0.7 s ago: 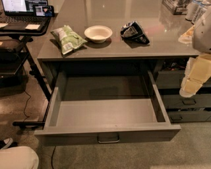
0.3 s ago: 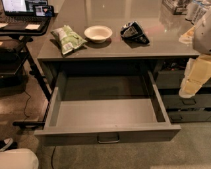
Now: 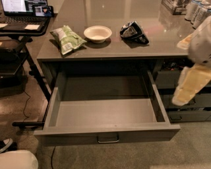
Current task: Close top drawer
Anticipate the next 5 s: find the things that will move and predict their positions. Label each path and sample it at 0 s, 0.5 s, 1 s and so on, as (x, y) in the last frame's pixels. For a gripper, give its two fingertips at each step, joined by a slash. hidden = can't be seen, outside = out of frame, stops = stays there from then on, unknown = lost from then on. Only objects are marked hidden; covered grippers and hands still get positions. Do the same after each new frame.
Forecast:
grey drawer with metal handle: (107, 106) (107, 106) (107, 106) (107, 106) (107, 106) (107, 106) (107, 106) (107, 100) (106, 92) (105, 85) (105, 82)
robot gripper: (178, 46)/(177, 103) (166, 62)/(162, 116) (155, 74)/(151, 126) (146, 84)/(144, 133) (140, 90)/(142, 138) (137, 94)/(141, 139) (135, 98)/(140, 135) (136, 103)/(138, 126) (136, 100)/(137, 111) (137, 93)/(137, 97) (139, 87)/(140, 91)

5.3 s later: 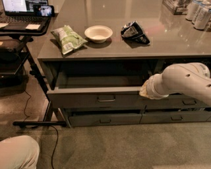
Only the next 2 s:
robot gripper: (140, 90)/(140, 94) (136, 94)/(136, 98) (134, 95)/(134, 100) (132, 94)/(133, 101) (131, 92)/(132, 102)

